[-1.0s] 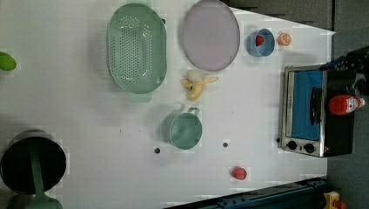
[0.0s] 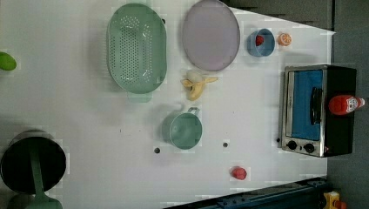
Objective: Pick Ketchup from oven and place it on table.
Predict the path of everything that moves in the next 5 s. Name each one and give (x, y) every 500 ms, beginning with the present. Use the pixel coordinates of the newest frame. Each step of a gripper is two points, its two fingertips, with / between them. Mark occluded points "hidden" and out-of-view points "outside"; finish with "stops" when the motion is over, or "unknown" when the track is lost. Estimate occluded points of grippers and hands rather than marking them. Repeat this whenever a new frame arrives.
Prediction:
black robot gripper: outside outside outside (344, 81)/(347, 101) (347, 87)/(349, 103) (348, 88)/(350, 99) (331, 86)/(336, 98) (312, 85)/(320, 98) (294, 83)/(304, 98) (254, 101)/(266, 113) (244, 101)/(254, 113)

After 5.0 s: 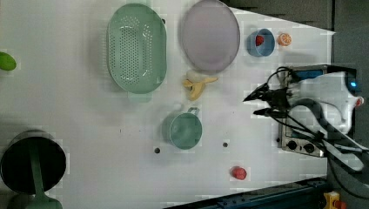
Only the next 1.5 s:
black robot gripper: (243, 101)/(253, 113) (232, 100)/(247, 115) (263, 77)/(279, 98) (299, 56)/(316, 81)

